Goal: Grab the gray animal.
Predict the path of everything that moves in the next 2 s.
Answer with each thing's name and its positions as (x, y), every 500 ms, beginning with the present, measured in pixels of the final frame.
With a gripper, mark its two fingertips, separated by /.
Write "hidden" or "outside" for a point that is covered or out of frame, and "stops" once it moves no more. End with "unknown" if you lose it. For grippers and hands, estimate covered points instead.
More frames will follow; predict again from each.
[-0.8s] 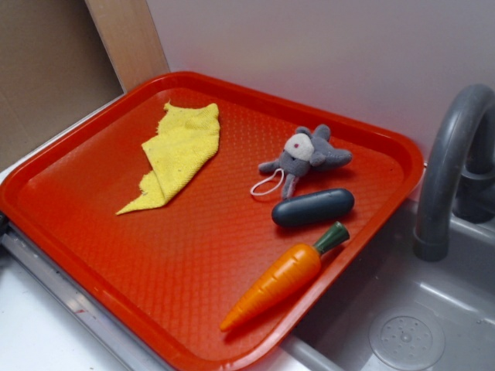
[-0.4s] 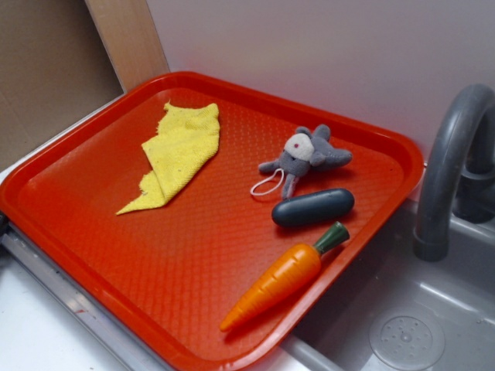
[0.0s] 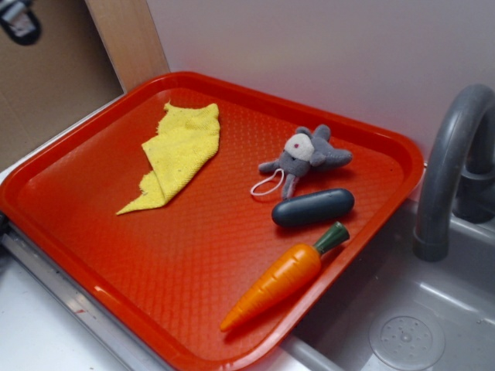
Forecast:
gray plush animal: (305, 157) (305, 157) (305, 157) (308, 159) (292, 169)
dark green toy cucumber: (313, 207) (313, 207) (313, 207) (314, 211) (316, 224)
robot's right gripper: (11, 16)/(29, 34) (176, 49)/(189, 74) (283, 98)/(296, 120) (301, 157)/(312, 184) (287, 166)/(300, 191)

